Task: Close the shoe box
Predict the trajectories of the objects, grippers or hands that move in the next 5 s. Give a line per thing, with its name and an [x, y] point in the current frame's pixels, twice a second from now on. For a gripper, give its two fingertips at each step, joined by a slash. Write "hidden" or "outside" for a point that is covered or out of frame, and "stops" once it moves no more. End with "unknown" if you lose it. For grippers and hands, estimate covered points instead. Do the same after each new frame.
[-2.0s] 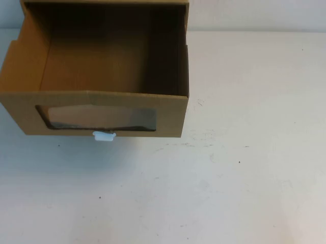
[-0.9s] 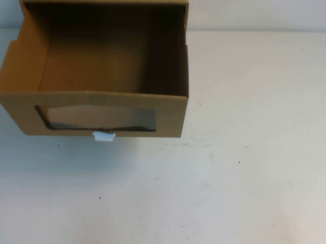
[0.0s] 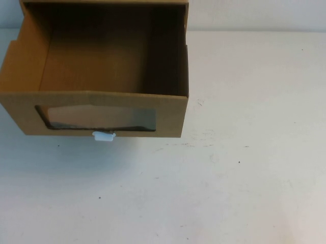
brown cardboard shoe box drawer: [97, 73] [97, 73] [97, 73] [98, 73] [98, 73] [98, 73] [98, 73] [98, 73] [98, 73] [102, 63] [107, 49]
black robot gripper: outside outside outside outside outside outside [297, 212]/[299, 197] [186, 180]/[187, 156] [96, 144]/[108, 116] [83, 99]/[90, 79] [90, 51]/[88, 43]

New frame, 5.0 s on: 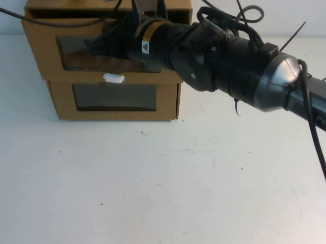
brown cardboard shoe box drawer: [107, 49] [108, 41] [107, 39] [106, 34] [106, 34] [106, 34] [107, 36] [107, 36] [107, 40] [106, 34] [106, 34]
black robot gripper: [90, 51]/[88, 43] [90, 37]/[88, 28] [91, 45]/[90, 37] [127, 21]/[123, 9] outside outside [312, 238]/[322, 226] [307, 243]/[312, 241] outside outside outside

